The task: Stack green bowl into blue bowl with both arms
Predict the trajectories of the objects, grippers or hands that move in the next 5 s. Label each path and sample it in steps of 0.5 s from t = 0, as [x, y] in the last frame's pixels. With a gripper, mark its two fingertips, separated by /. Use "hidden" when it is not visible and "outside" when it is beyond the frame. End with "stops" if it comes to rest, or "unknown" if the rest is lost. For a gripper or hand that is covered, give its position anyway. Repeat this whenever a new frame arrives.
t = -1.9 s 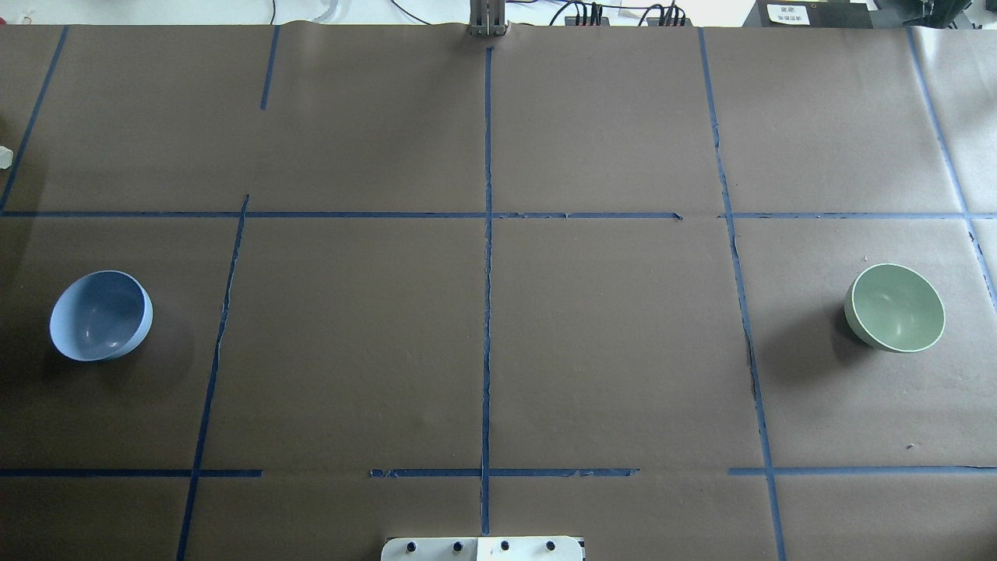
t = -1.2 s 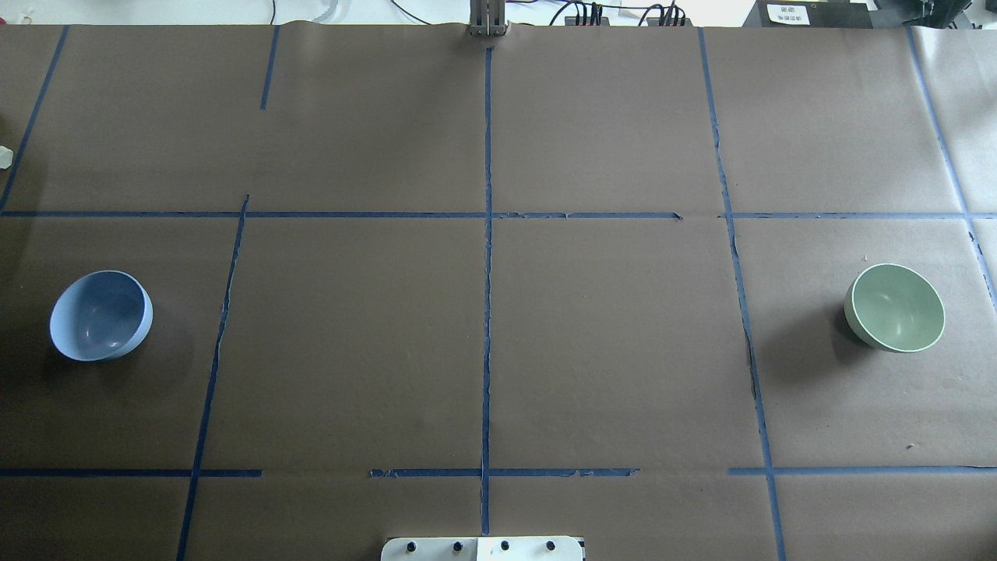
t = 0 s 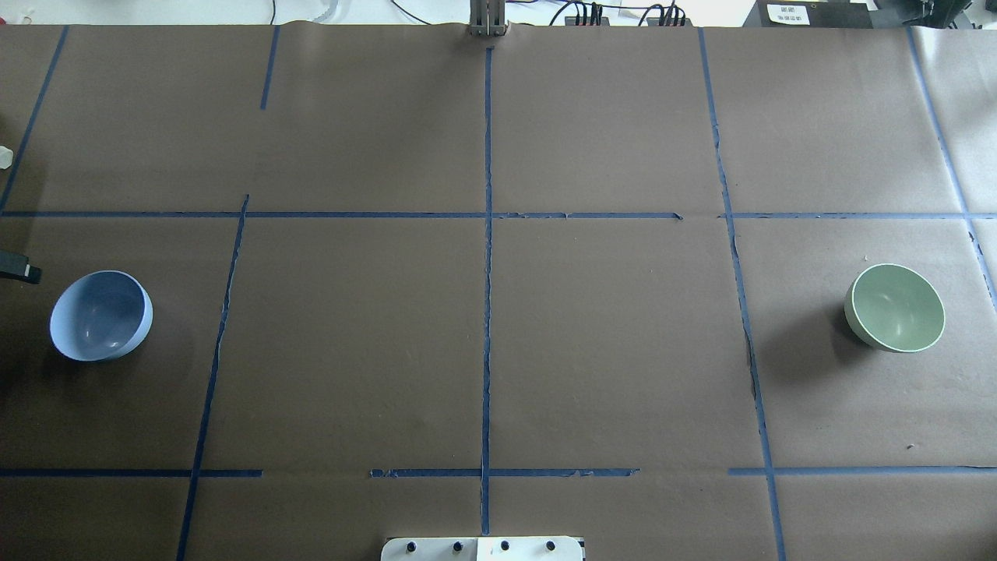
blue bowl: [101, 316] [101, 316] [112, 315] [195, 261] [403, 271] [484, 295] stops
robot's left gripper: outside/[41, 281] [50, 323]/[91, 322] [75, 326]/[80, 326] [158, 277]/[161, 277] [378, 290]/[381, 289] [445, 311]/[448, 311] [450, 312]/[457, 311] [360, 277]/[413, 269] [121, 200]/[177, 209] outside outside

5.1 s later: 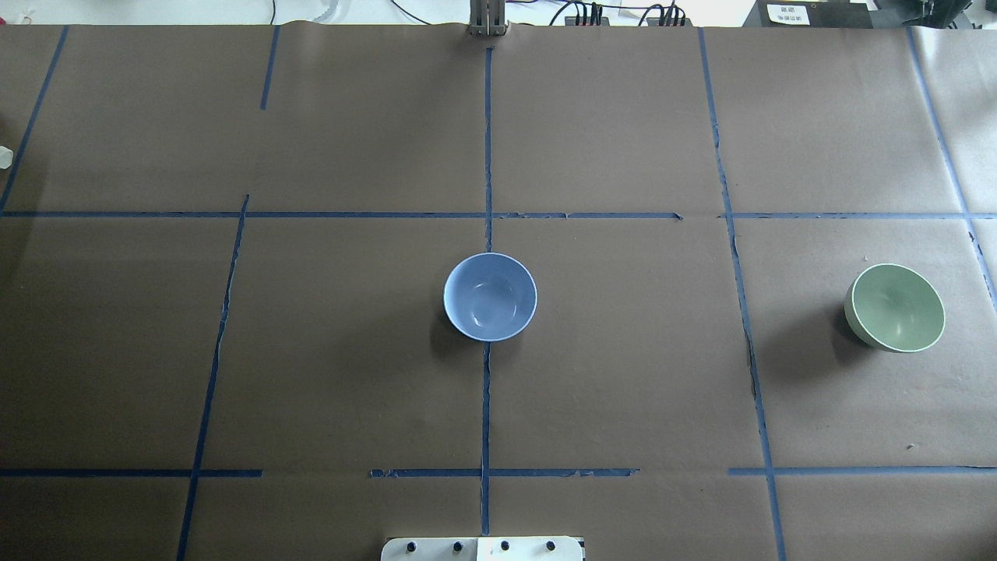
green bowl: [894, 307] [894, 307] [894, 307] [883, 305] [789, 273] [655, 227] [534, 265] [499, 284] [488, 288] stops
robot's right gripper: outside [932, 290]/[985, 286] [905, 307]/[947, 304] [914, 306]/[919, 305] [863, 266]/[865, 266] [705, 226]/[708, 227] [572, 284]/[575, 285] [535, 305]/[538, 306] [530, 304]/[533, 305] [526, 306]/[530, 308] [517, 308]/[537, 316]

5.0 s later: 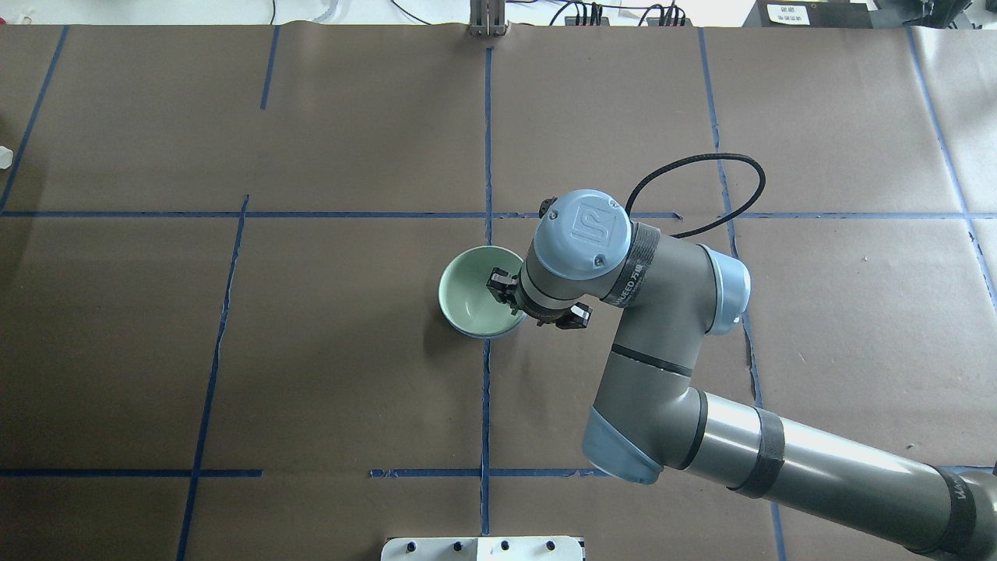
robot's right gripper: [518, 308]/[535, 316] [522, 259]/[580, 281] [671, 188]/[734, 195] [930, 178]/[992, 166] outside outside stops

